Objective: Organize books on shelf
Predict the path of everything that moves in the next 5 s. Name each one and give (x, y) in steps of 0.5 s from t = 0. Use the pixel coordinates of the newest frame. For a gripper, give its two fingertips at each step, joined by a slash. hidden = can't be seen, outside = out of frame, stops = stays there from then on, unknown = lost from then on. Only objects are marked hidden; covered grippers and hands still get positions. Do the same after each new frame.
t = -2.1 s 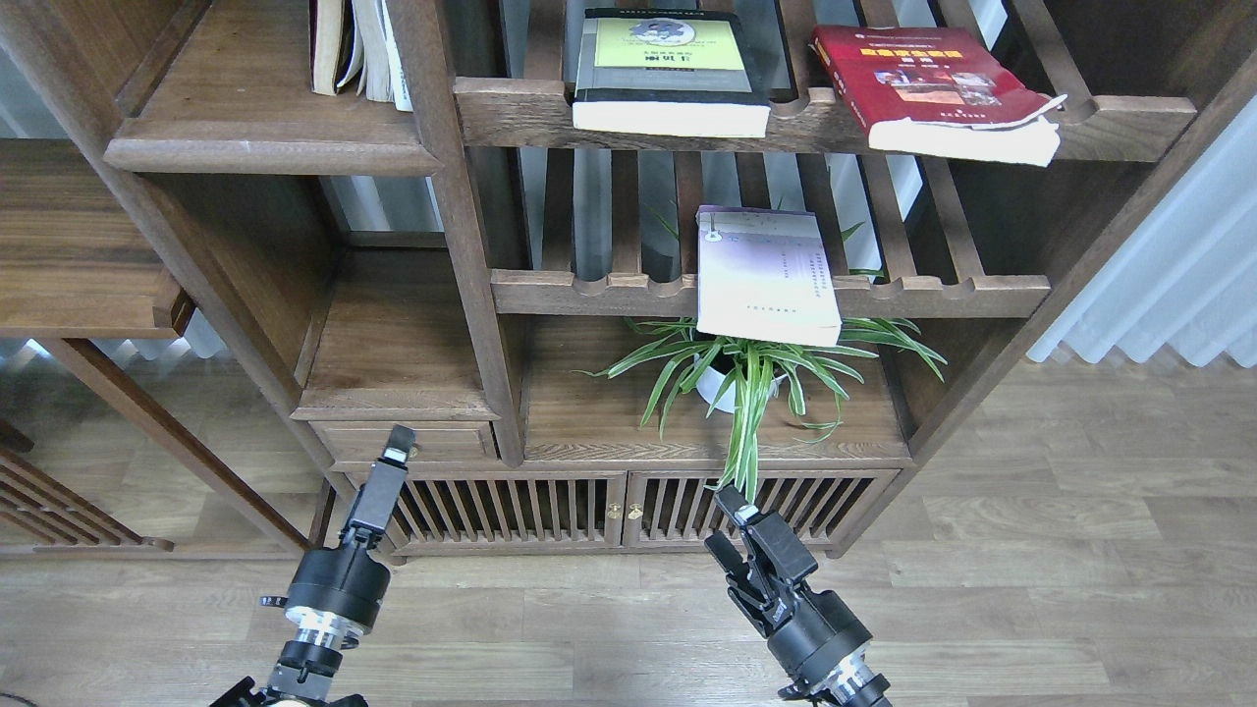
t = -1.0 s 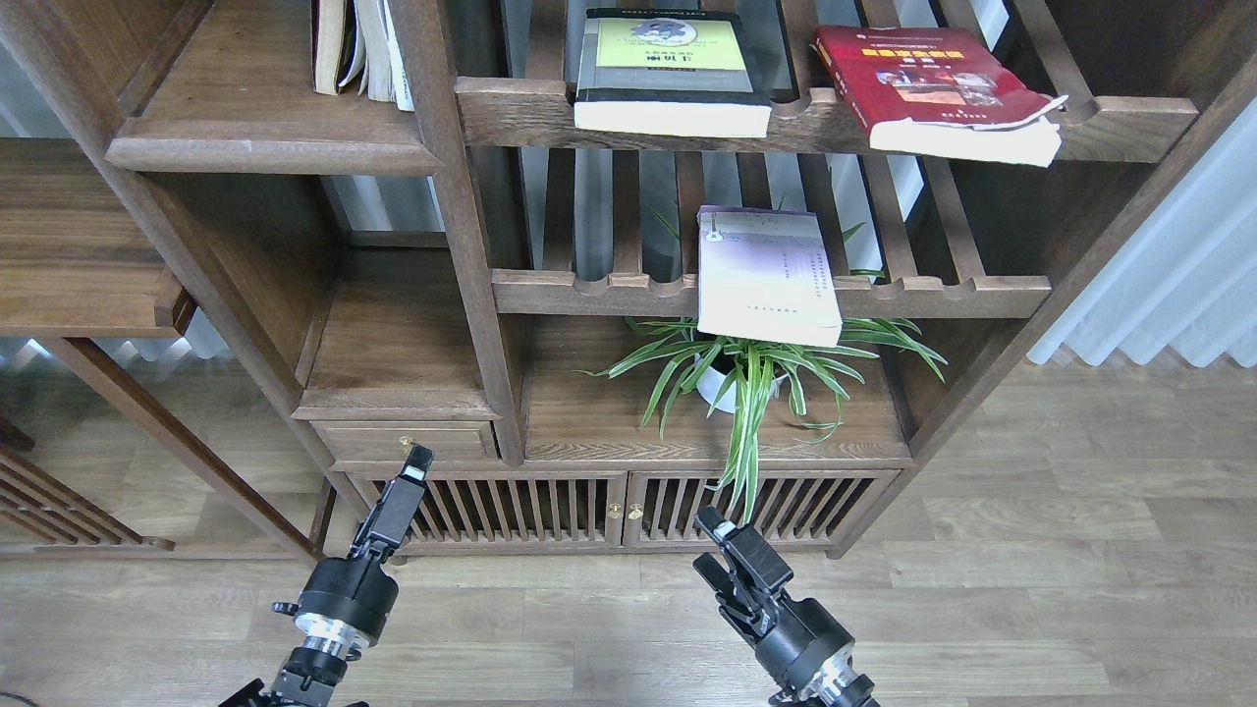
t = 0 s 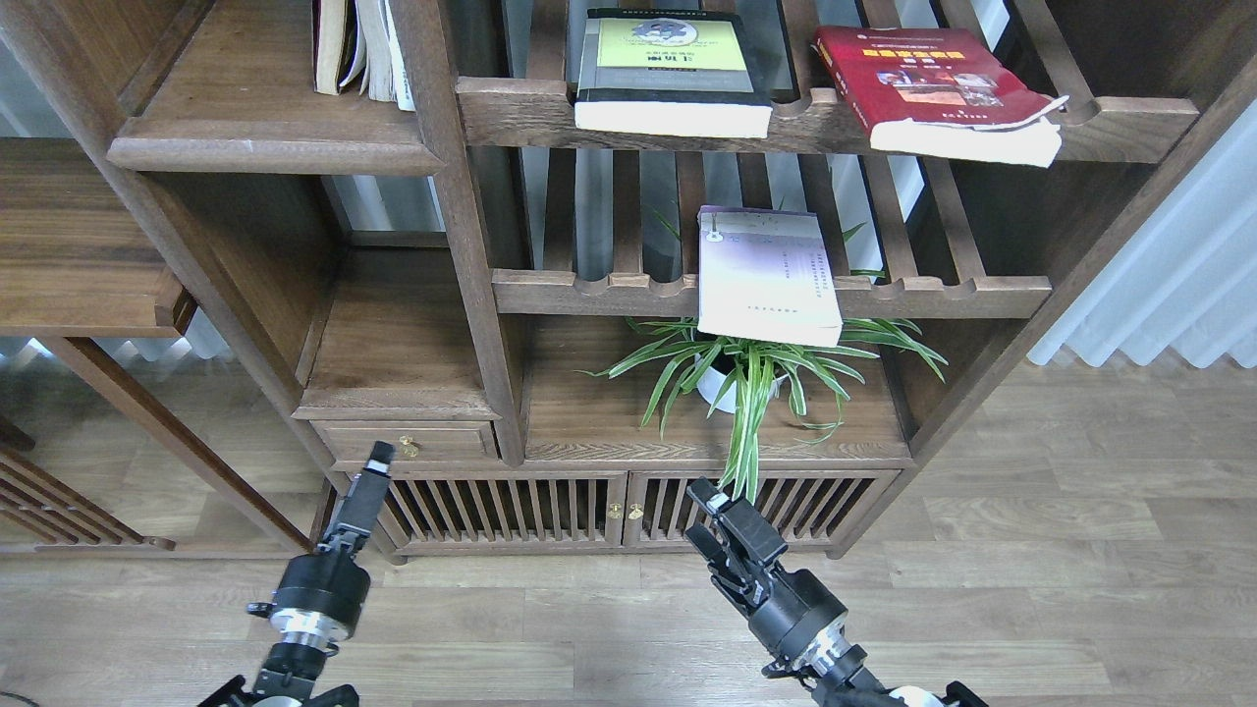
pale lavender book: (766, 275) (766, 275) (766, 275) (766, 275) (766, 275) (766, 275) (766, 273) (749, 283) (699, 441) (638, 507) (559, 538)
robot's left gripper: (318, 442)/(398, 472) (310, 436)/(391, 465) (295, 433)/(377, 462) (283, 433)/(366, 461) (284, 430)/(367, 457) (284, 429)/(367, 457) (277, 431)/(360, 458) (274, 430)/(357, 457) (285, 442)/(367, 469) (288, 472)/(366, 509) (317, 496)/(386, 547)
robot's right gripper: (724, 477)/(659, 522) (758, 376)/(689, 415) (759, 345)/(687, 378) (821, 338)/(746, 349) (831, 313)/(757, 317) (824, 310)/(758, 309) (792, 298)/(780, 298) (761, 326)/(758, 326) (704, 490)/(701, 491) (643, 554)/(640, 555) (591, 545)/(588, 548)

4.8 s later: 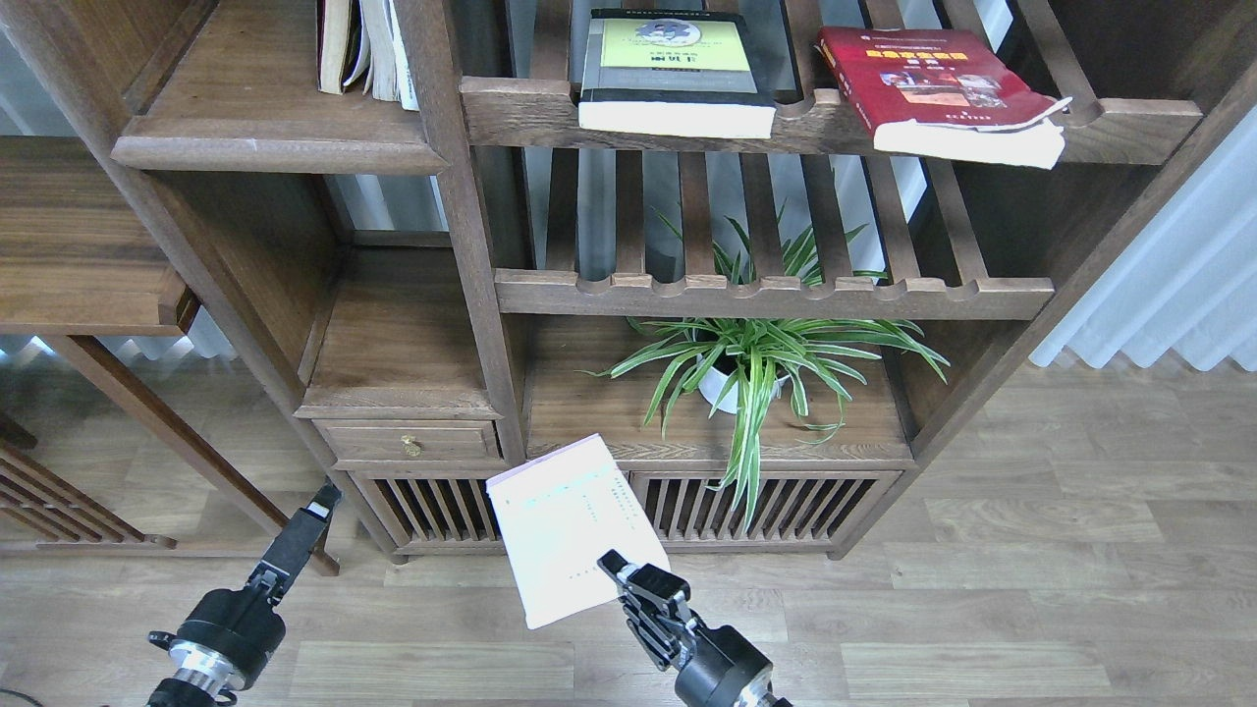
pale lavender book: (575, 530) (528, 552) (513, 528) (495, 556) (486, 571) (482, 572) (475, 578) (450, 575) (338, 532) (211, 469) (182, 377)
robot's left gripper: (300, 489)/(371, 538) (349, 506)/(416, 560) (385, 519)/(450, 576) (412, 520)/(473, 574) (426, 527)/(485, 585) (448, 523)/(465, 540) (443, 552)/(446, 556) (423, 547)/(426, 550) (289, 478)/(292, 483) (157, 411)/(160, 416) (175, 330)/(178, 336)
robot's right gripper: (599, 559)/(596, 562) (563, 580)/(560, 583) (549, 559)/(546, 561) (525, 596)/(522, 599) (525, 595)/(522, 598) (524, 613)/(521, 616) (576, 570)/(517, 631) (608, 589)/(548, 651) (630, 587)/(570, 645) (636, 575)/(577, 632) (634, 565)/(576, 622)

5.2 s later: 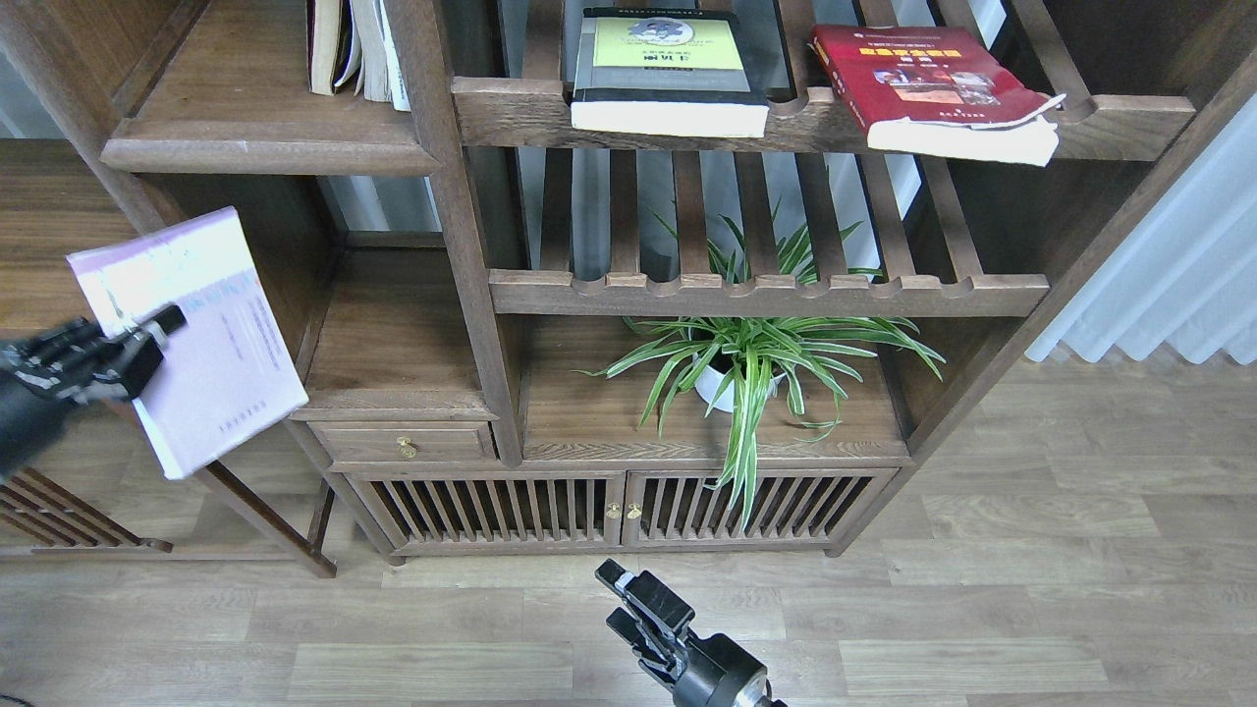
pale lavender book: (191, 342) (110, 220) (118, 110) (141, 8) hidden hidden hidden hidden (289, 43) stops
robot's left gripper: (153, 282)/(156, 288) (47, 166)/(52, 172) outside outside outside outside outside outside outside outside (233, 16)/(318, 124)
robot's right gripper: (635, 563)/(576, 621) (634, 549)/(575, 606) (634, 551)/(576, 608) (635, 553)/(576, 610) (635, 553)/(576, 610) (634, 553)/(575, 610) (632, 551)/(573, 609) (633, 551)/(573, 608) (665, 511)/(603, 558) (662, 483)/(597, 528) (689, 403)/(618, 450)

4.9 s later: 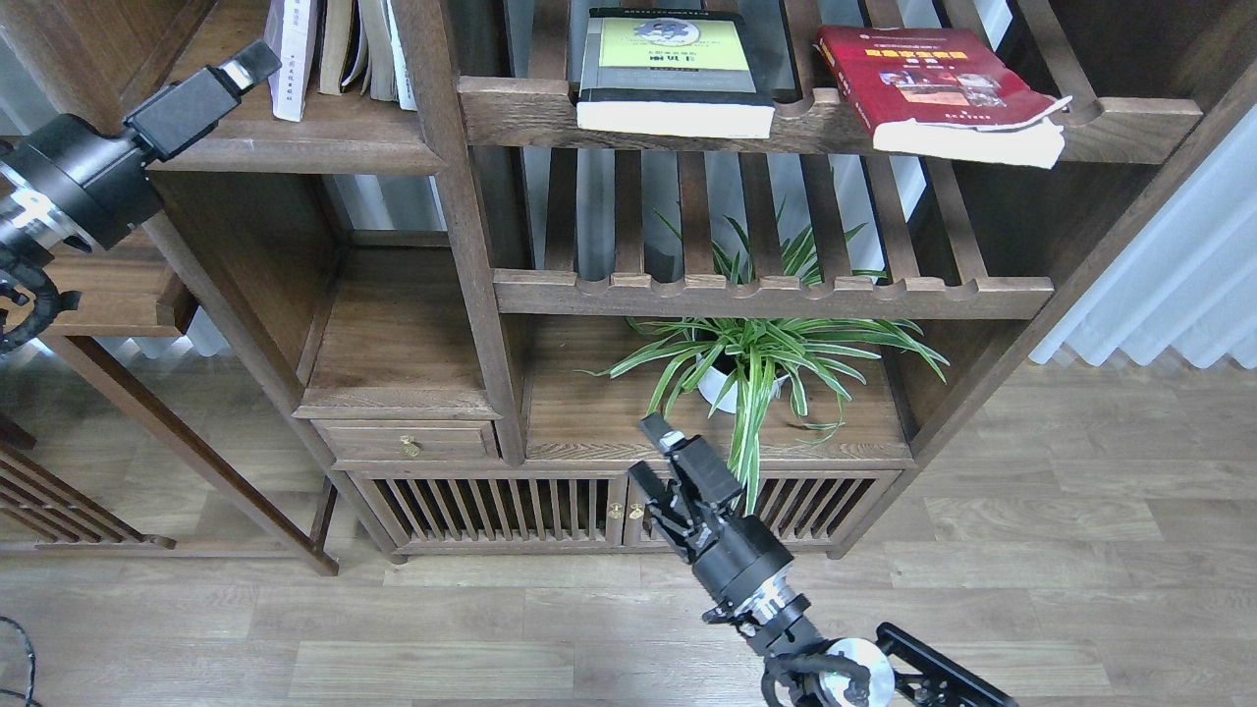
red book: (935, 92) (935, 92) (935, 92) (935, 91) (935, 91) (928, 97) (901, 136) (873, 336) (682, 466) (610, 518) (611, 517)
robot's left gripper: (221, 10)/(306, 118) (332, 118)/(401, 216) (374, 219)/(442, 300) (360, 216)/(430, 296) (343, 210)/(415, 289) (329, 202)/(405, 281) (323, 248)/(397, 322) (389, 341)/(462, 402) (514, 452)/(585, 506) (612, 520)/(614, 522) (594, 488)/(597, 491)
robot's right gripper: (671, 420)/(601, 463) (765, 319)/(688, 363) (862, 193)/(766, 242) (941, 119)/(837, 157) (1005, 92)/(921, 111) (974, 95)/(968, 97) (957, 155)/(952, 157) (896, 381)/(891, 383) (744, 480)/(739, 483) (658, 539)/(650, 545) (706, 549)/(638, 612)

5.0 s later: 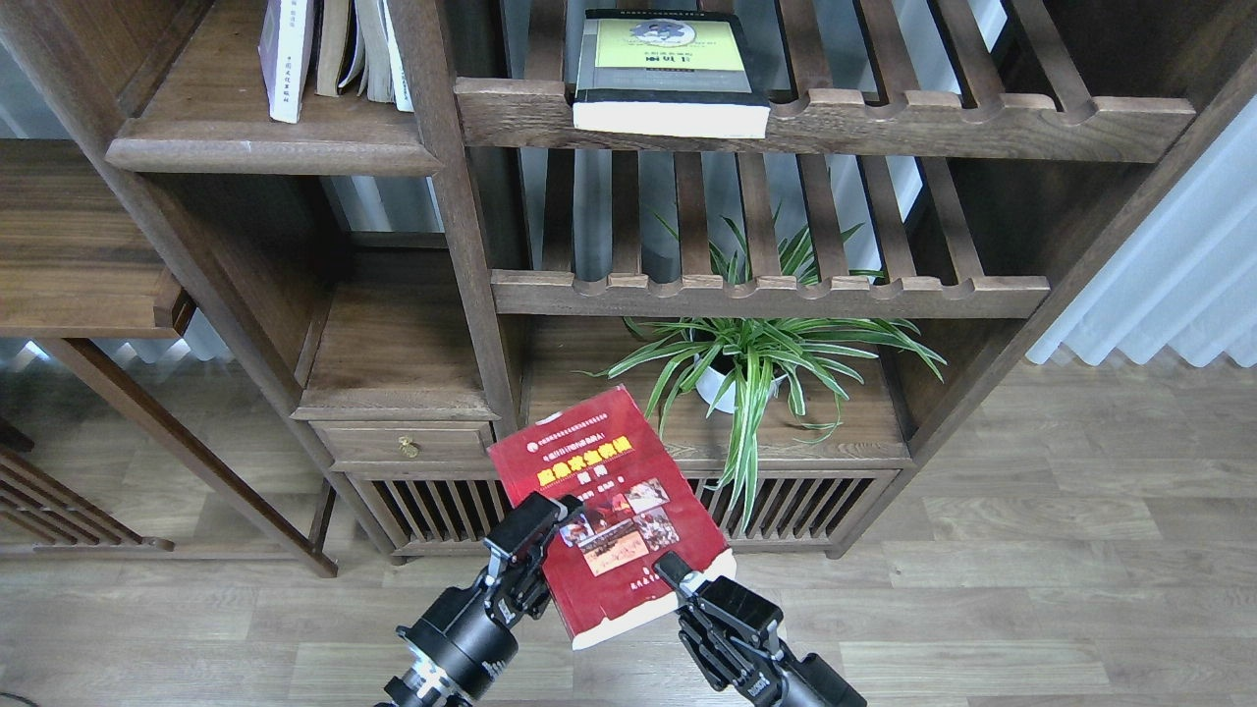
red book: (611, 517) (448, 480) (271, 218) (192, 28) hidden hidden hidden hidden hidden hidden hidden
robot's left gripper: (594, 487)/(597, 490) (450, 454)/(452, 457) (214, 152)/(219, 157) outside outside outside outside outside outside outside outside
robot's right gripper: (707, 550)/(639, 613) (733, 539)/(668, 597) (737, 538)/(673, 594) (740, 536)/(676, 591) (738, 538)/(674, 593) (731, 536)/(667, 589) (730, 533)/(665, 586) (731, 531)/(666, 584) stops

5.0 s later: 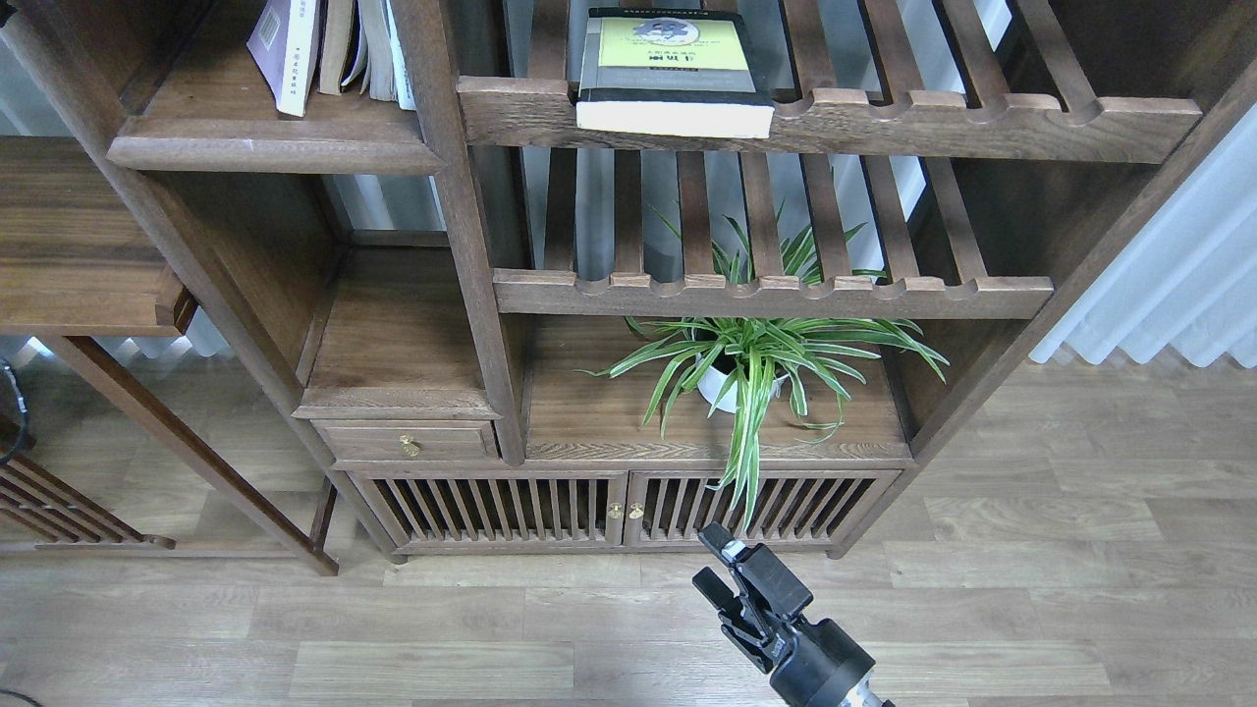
red book: hidden hidden hidden (215, 1) (225, 8) (216, 37) stops
robot's left gripper: outside outside outside outside outside outside outside/(295, 55) (157, 166)/(243, 242) (95, 276)/(189, 344) (105, 303)/(197, 366) (94, 315)/(186, 377)
robot's right gripper: (731, 523)/(666, 576) (735, 517)/(670, 568) (728, 510)/(661, 561) (722, 505)/(654, 555) (727, 503)/(660, 550) (729, 499)/(662, 547) (734, 433)/(663, 482) (664, 236)/(577, 303) (666, 164)/(579, 217) (715, 80)/(634, 116) (698, 87)/(674, 97)

